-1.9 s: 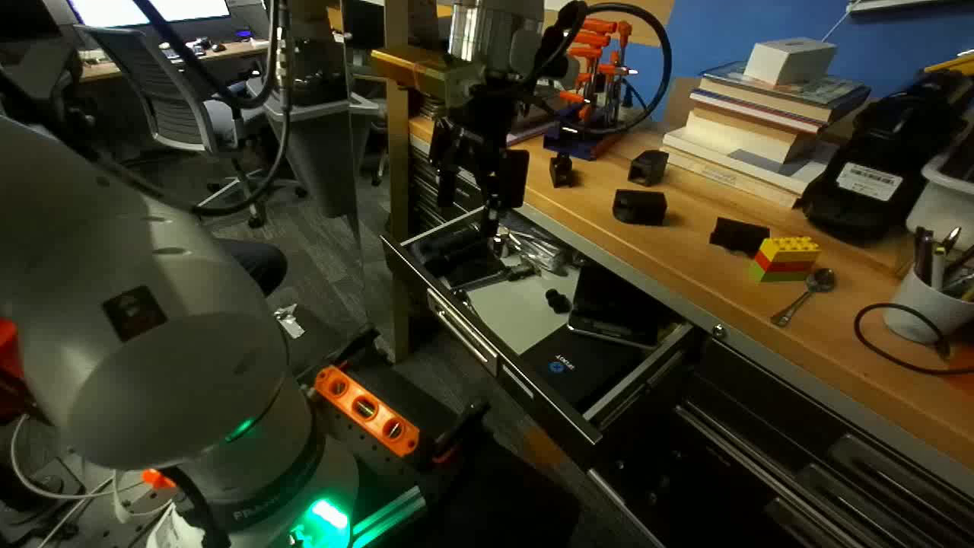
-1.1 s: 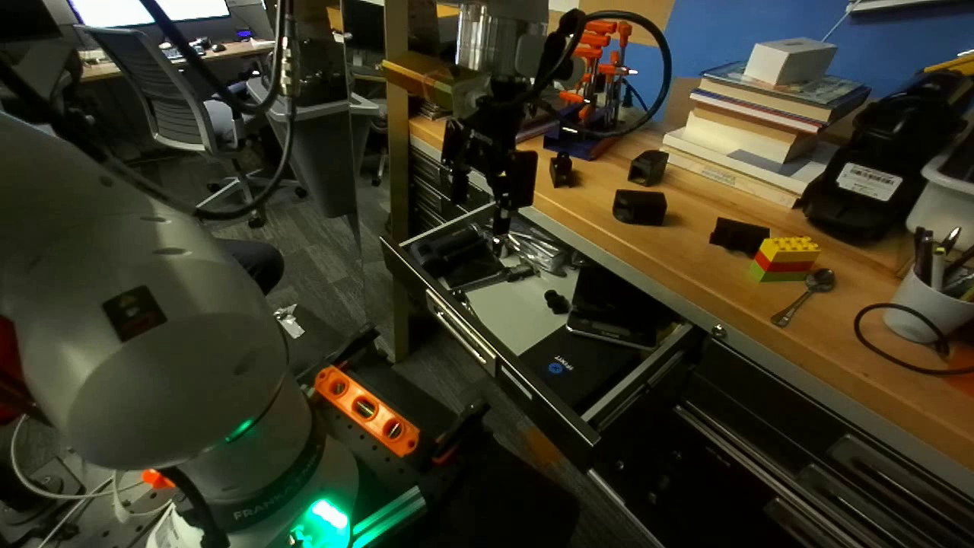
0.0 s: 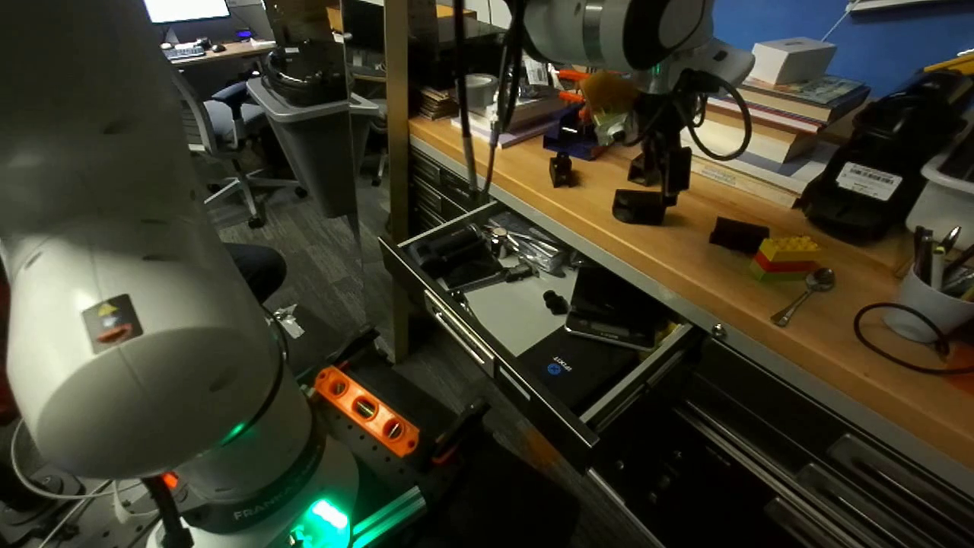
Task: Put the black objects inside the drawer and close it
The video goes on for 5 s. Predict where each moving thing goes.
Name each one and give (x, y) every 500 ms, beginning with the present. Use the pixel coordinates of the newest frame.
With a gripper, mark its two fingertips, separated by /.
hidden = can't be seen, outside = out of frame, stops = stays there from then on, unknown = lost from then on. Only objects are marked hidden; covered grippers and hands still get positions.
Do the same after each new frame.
black plastic bracket: (740, 236) (740, 236) (740, 236) (740, 236) (740, 236) (739, 236) (738, 236) (736, 237) (693, 242) (614, 256) (543, 292)
gripper: (668, 205)/(650, 173) (720, 216)/(708, 184) (726, 227)/(720, 195) (742, 226)/(737, 195) (740, 236)/(737, 207) (741, 249)/(738, 220) (746, 256)/(743, 237) (748, 252)/(745, 241) (711, 254)/(703, 242) (626, 256)/(616, 243) (533, 315)/(524, 301)

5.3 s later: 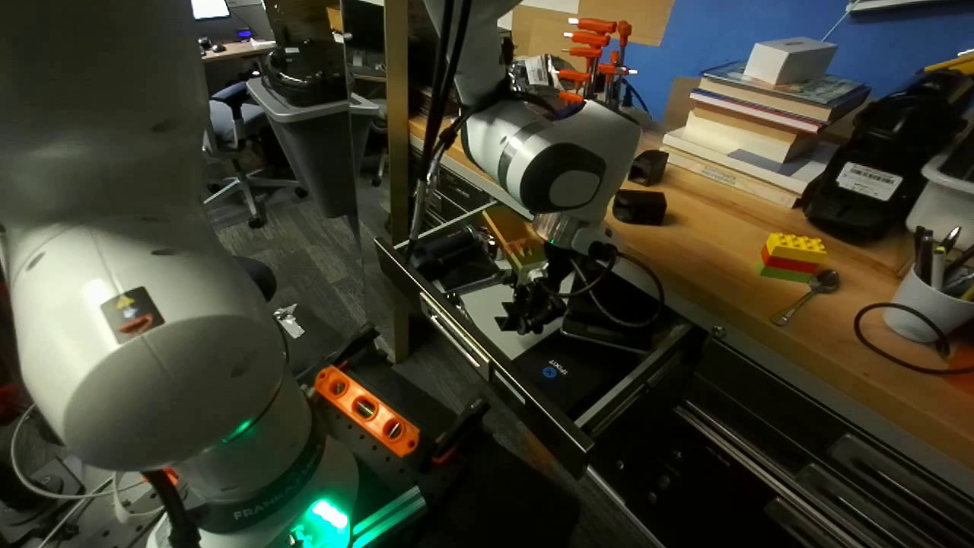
wide black plastic block: (639, 207) (639, 207) (639, 207) (639, 207) (639, 207) (639, 207) (639, 207) (639, 207) (639, 210) (623, 221) (581, 241)
gripper: (523, 332)/(515, 318) (520, 333)/(512, 319) (526, 340)/(512, 315) (562, 321)/(539, 285) (609, 247)/(582, 214) (633, 206)/(609, 175) (639, 206)/(626, 176) (646, 226)/(639, 197) (649, 232)/(644, 215) (645, 238)/(638, 224) (597, 259)/(582, 244)

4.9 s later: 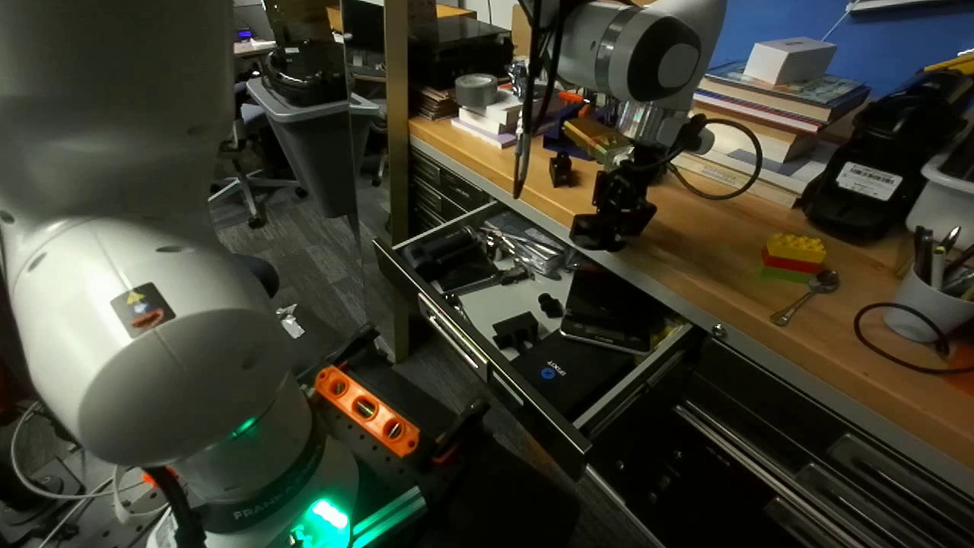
wide black plastic block: (597, 233) (546, 263) (520, 283) (500, 286) (503, 298) (500, 298) (496, 293) (495, 286) (493, 276) (480, 283) (482, 296)
gripper: (613, 252)/(600, 238) (561, 285)/(547, 269) (538, 304)/(526, 286) (506, 303)/(496, 284) (515, 317)/(505, 299) (515, 316)/(505, 297) (502, 306)/(492, 287) (509, 300)/(499, 282) (501, 286)/(490, 267) (489, 293)/(478, 274) (488, 313)/(478, 293)

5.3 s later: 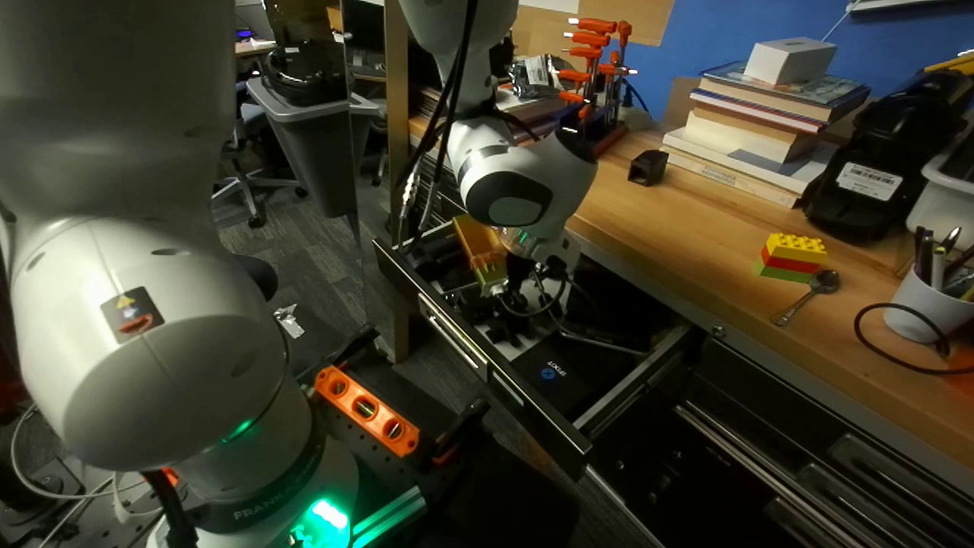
black plastic bracket: (508, 324) (521, 330) (527, 322) stops
small black plastic clip: hidden hidden hidden (562, 170) (562, 170) (562, 170) (562, 170) (562, 170) (567, 173) (554, 179) (529, 196)
gripper: (490, 318)/(480, 296) (519, 316)/(501, 281) (553, 269)/(528, 238) (571, 200)/(540, 174) (569, 160)/(528, 142) (568, 160)/(525, 150) (582, 168)/(540, 165) (583, 179)/(547, 177) (574, 182)/(557, 180) (561, 189)/(544, 184) (532, 211)/(516, 203)

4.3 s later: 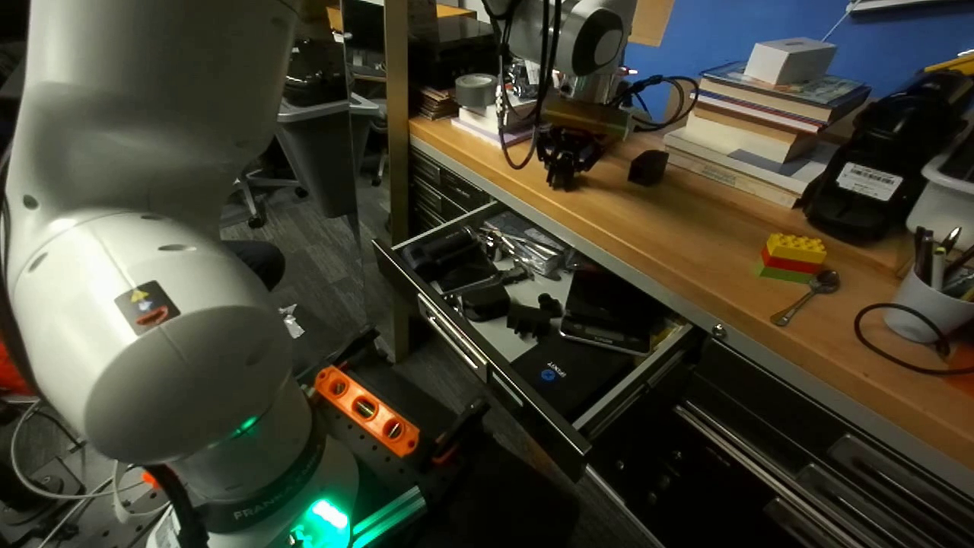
wide black plastic block: (485, 303) (485, 303) (485, 303) (485, 303) (485, 303) (487, 307) (495, 310) (506, 312) (514, 294) stops
small black plastic clip: (562, 175) (537, 188) (511, 216) (484, 245) (465, 268) (471, 287) (476, 294) stops
gripper: (568, 185)/(551, 181) (542, 202)/(526, 195) (508, 237)/(494, 226) (483, 261)/(472, 247) (467, 269)/(458, 254) (475, 291)/(466, 276) (486, 296)/(476, 283) (504, 297)/(484, 271) (542, 254)/(513, 226) (594, 191)/(558, 170) (629, 163)/(589, 147)

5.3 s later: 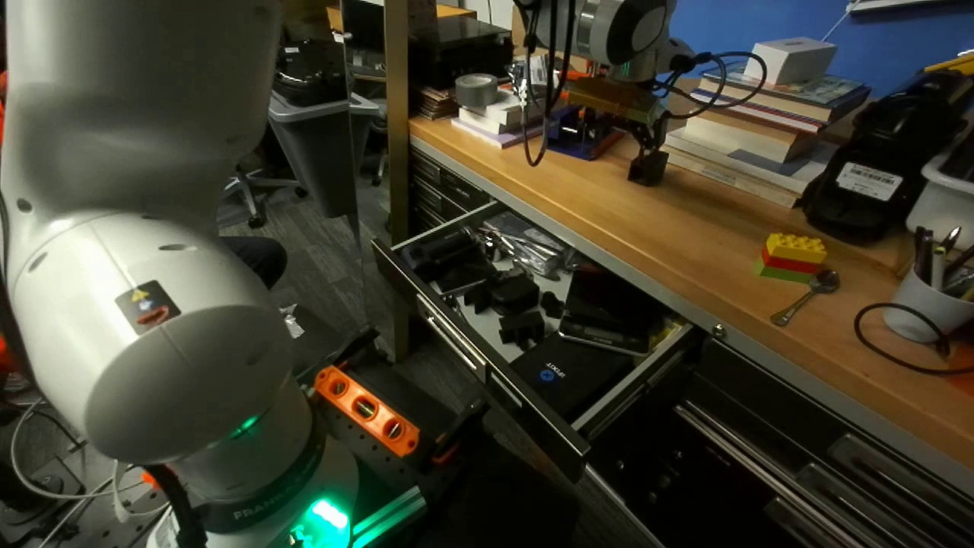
hollow black plastic block: (648, 167) (651, 166) (653, 163) (652, 163) (651, 163) (654, 172) (646, 187) (607, 213) (568, 239) (531, 267) (508, 285)
gripper: (640, 162)/(599, 149) (658, 166)/(617, 156) (672, 163)/(630, 155) (673, 168)/(630, 160) (667, 179)/(637, 173) (669, 181)/(647, 177) (663, 196)/(640, 190) (626, 214)/(602, 206) (584, 236)/(560, 225) (537, 292)/(516, 277) (503, 306)/(485, 288)

